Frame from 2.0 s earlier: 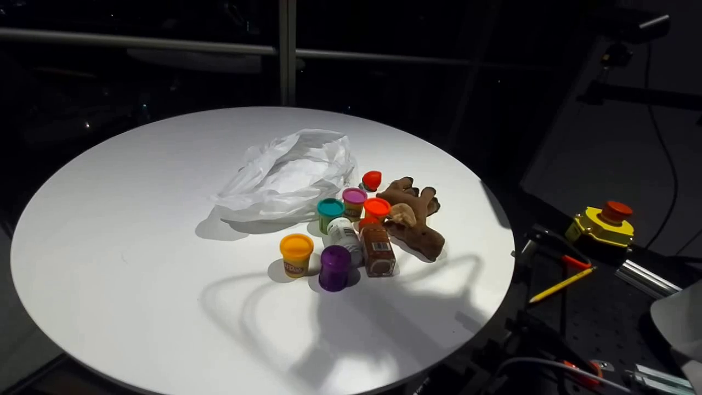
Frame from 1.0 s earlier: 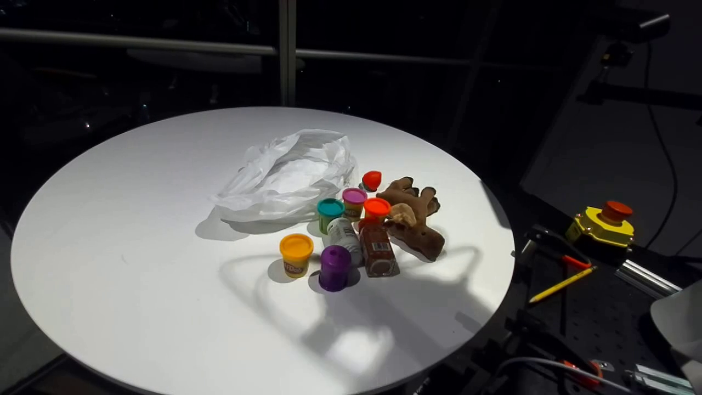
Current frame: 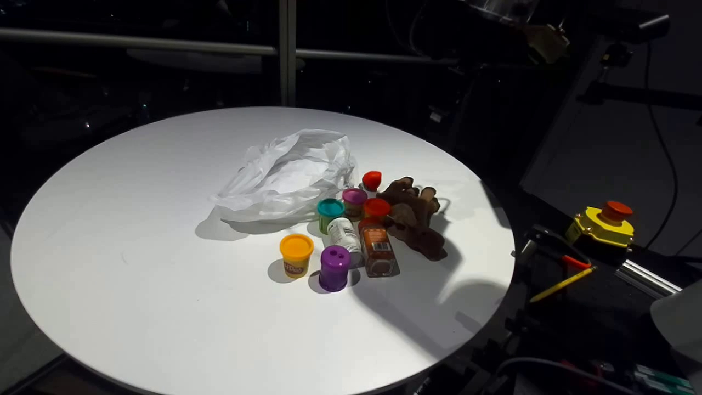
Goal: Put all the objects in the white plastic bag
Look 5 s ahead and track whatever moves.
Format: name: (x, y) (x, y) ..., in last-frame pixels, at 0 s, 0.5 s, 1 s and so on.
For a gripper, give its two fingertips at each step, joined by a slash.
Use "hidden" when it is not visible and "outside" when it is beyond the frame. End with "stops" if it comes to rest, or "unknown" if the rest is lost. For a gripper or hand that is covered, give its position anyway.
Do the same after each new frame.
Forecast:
red toy strawberry: (372, 181) (372, 181) (372, 181) (372, 181) (374, 181) (354, 135) (335, 130) (321, 155) (312, 158) (305, 159) (305, 159)
black robot gripper: (434, 123)/(454, 112) (398, 157)/(419, 143) (383, 179)/(401, 165) (367, 183)/(386, 170) (369, 184)/(379, 178) (349, 139)/(358, 132) (330, 134)/(340, 127) (318, 153)/(333, 145) (313, 133)/(338, 127) (324, 132)/(353, 124) (368, 169)/(390, 154)

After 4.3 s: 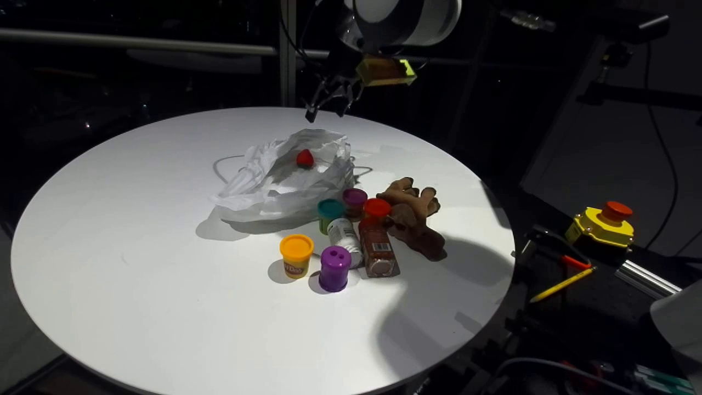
pink-lidded Play-Doh tub: (354, 203) (354, 203) (354, 203) (354, 203) (355, 203) (353, 193) (344, 148) (338, 125) (341, 141) (328, 142) (331, 152)
black robot gripper: (309, 120)/(341, 114) (354, 157)/(378, 144) (383, 191)/(401, 172) (370, 212)/(385, 191) (358, 213)/(368, 193) (352, 202)/(359, 188) (342, 153)/(350, 141) (334, 128)/(344, 118) (335, 143)/(347, 134) (321, 144)/(334, 136) (323, 156)/(338, 148)

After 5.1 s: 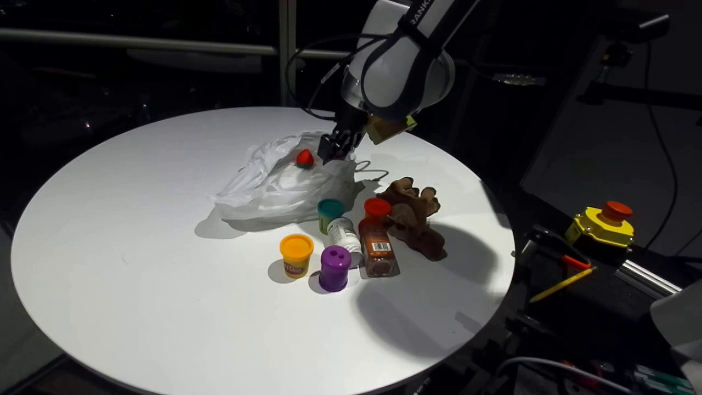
white plastic bag: (290, 179) (300, 180) (304, 181) (304, 181) (307, 179) (309, 177) stops
black robot gripper: (325, 161)/(341, 153) (321, 155)/(344, 146) (315, 143)/(343, 133) (342, 164)/(368, 153) (351, 157)/(375, 146) (360, 151)/(382, 138) (371, 149)/(392, 135) (394, 182)/(417, 164) (395, 201)/(422, 183) (376, 208)/(408, 196) (363, 211)/(397, 203)

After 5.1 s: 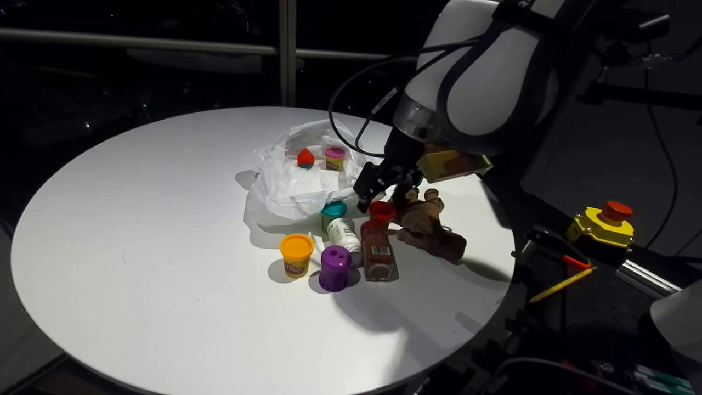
red-lidded Play-Doh tub: (381, 216) (384, 216) (383, 216) (389, 214) (389, 196) (362, 153) (340, 149) (332, 146) (327, 160) (307, 181) (307, 184)
black robot gripper: (362, 211)/(396, 203) (365, 210)/(398, 203) (365, 215)/(400, 207) (377, 212)/(400, 206) (375, 193)/(400, 187) (348, 150)/(374, 145) (327, 145)/(353, 140) (321, 142)/(345, 138) (316, 158)/(340, 153) (300, 156)/(332, 152) (279, 122)/(320, 122)

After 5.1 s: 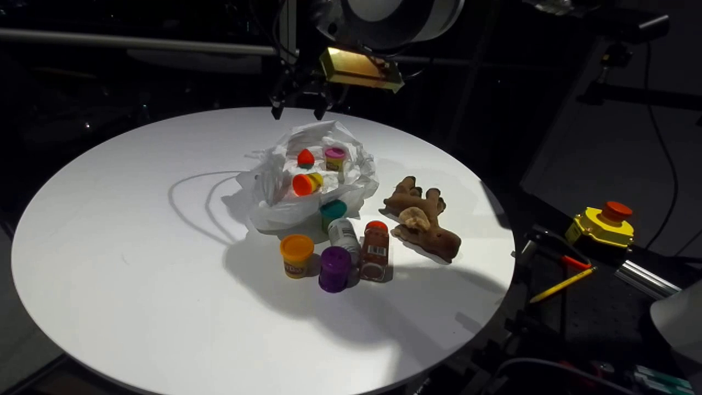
teal-lidded Play-Doh tub: (332, 215) (332, 215) (332, 215) (332, 215) (332, 215) (332, 215) (332, 215) (330, 202) (340, 205) (370, 236) (354, 194)
black robot gripper: (276, 117)/(318, 117) (328, 165)/(371, 156) (381, 228)/(415, 206) (376, 235)/(405, 214) (351, 227)/(382, 207) (326, 218)/(359, 200) (323, 220)/(347, 207) (319, 207)/(339, 196) (328, 208)/(350, 196) (356, 239)/(380, 224) (341, 195)/(364, 184)

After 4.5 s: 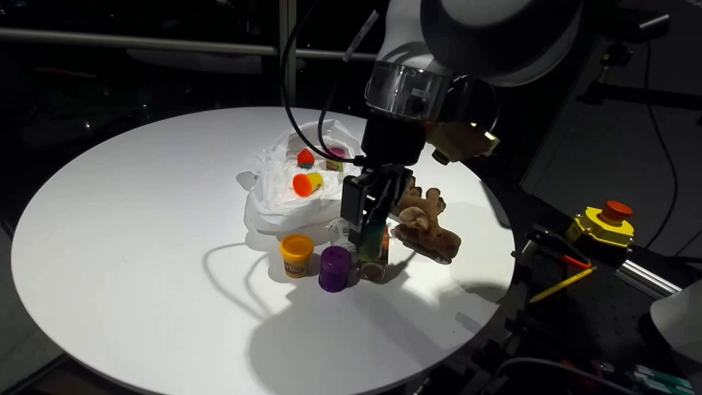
teal-lidded Play-Doh tub: (371, 239) (355, 197) (339, 154) (333, 139) (338, 157) (339, 172) (340, 175) (340, 177) (340, 177) hidden hidden
black robot gripper: (356, 241)/(381, 227) (342, 198)/(365, 186) (328, 155)/(349, 146) (323, 138)/(343, 131) (328, 156)/(348, 149) (328, 170)/(348, 163) (307, 154)/(337, 147) (279, 153)/(320, 143) (261, 212)/(309, 189) (276, 258)/(320, 225) (283, 269)/(325, 233)

